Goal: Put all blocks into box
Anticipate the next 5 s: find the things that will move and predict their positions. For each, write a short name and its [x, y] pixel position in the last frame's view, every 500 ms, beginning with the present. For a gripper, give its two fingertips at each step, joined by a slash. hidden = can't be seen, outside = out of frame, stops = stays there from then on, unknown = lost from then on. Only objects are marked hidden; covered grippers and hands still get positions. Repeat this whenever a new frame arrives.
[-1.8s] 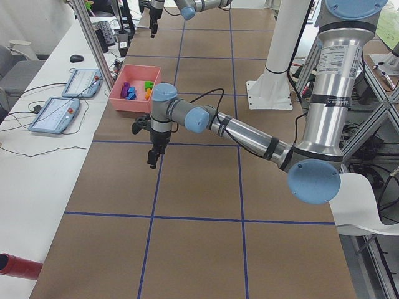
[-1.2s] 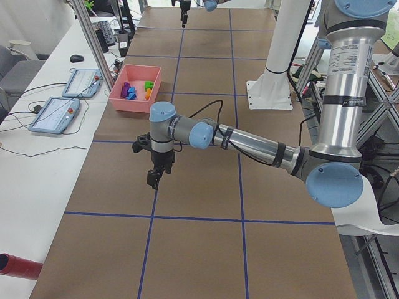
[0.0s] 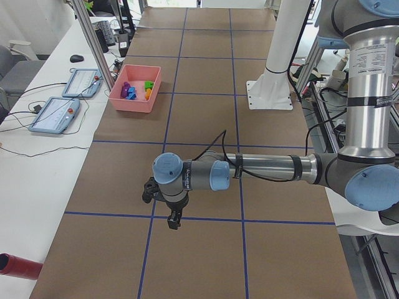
robot's left gripper: [178, 225]/[184, 202] [174, 223]/[181, 201] [175, 228]/[182, 206] [175, 232]/[182, 209] [172, 230]/[178, 207] [166, 225]/[173, 202] [164, 219]/[171, 197] [163, 218]/[170, 197] [163, 219]/[170, 197] stops
robot's right gripper: [200, 6]/[200, 3] [204, 2]/outside outside [207, 5]/[206, 0] stops

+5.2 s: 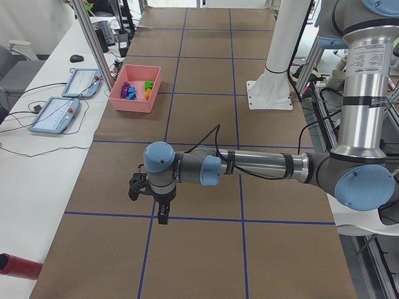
robot's left gripper: [165, 220]/[169, 198] [165, 220]/[169, 198] [165, 220]/[169, 198] [165, 219]/[169, 197] [165, 219]/[169, 197] [166, 219]/[169, 197] [167, 220]/[170, 198] [172, 220]/[175, 198] stops
robot's right gripper: [205, 6]/[204, 1] [204, 6]/[205, 1] [203, 6]/[205, 1] [203, 6]/[204, 1] [202, 6]/[204, 1] [201, 5]/[202, 1] [200, 5]/[202, 0] [199, 5]/[200, 0] stops

